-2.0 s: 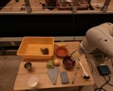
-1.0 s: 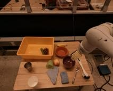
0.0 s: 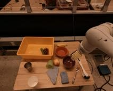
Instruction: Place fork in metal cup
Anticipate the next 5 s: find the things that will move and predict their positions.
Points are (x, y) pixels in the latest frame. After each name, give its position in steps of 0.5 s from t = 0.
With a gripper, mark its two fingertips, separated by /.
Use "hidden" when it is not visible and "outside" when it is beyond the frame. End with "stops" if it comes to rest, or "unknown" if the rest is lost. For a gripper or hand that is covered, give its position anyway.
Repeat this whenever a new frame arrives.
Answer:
robot's right gripper: (84, 49)/(73, 59) (84, 49)/(73, 59) (85, 54)/(73, 60) (86, 63)/(72, 62) (87, 64)/(73, 63) (86, 68)/(73, 65) (86, 70)/(73, 66) (85, 71)/(72, 68) (82, 72)/(74, 70) (81, 74)/(73, 72) (80, 75)/(71, 73)

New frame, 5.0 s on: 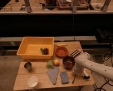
metal fork: (76, 75) (76, 75) (76, 75) (77, 75) (77, 75) (79, 73) (79, 68) (74, 63) (61, 63) (60, 63) (53, 62)
robot's right gripper: (80, 75)/(71, 73) (79, 75)/(71, 74) (77, 75)/(73, 74) (77, 75)/(73, 74) (76, 74)/(76, 74) (79, 73)/(78, 73) (80, 67)/(79, 67) (73, 62)/(72, 62) (61, 62)/(60, 62) (60, 62)/(60, 62) (60, 62)/(59, 62)

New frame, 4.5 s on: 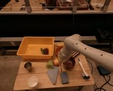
metal fork: (60, 63) (53, 62) (46, 61) (40, 61) (38, 60) (32, 59) (29, 60) (27, 62) (27, 65) stops
robot's right gripper: (60, 62)/(60, 62) (60, 62)/(59, 62) (50, 60)/(50, 61) (38, 59)/(38, 60) (38, 59)/(38, 60) (32, 57)/(32, 58) (28, 59)/(28, 60) (27, 61)/(26, 62) (27, 64)/(26, 65) stops

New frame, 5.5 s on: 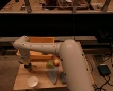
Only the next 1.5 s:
robot's right gripper: (28, 63)/(27, 65) (30, 60)/(26, 68) (30, 59)/(25, 70) (31, 58)/(25, 69)

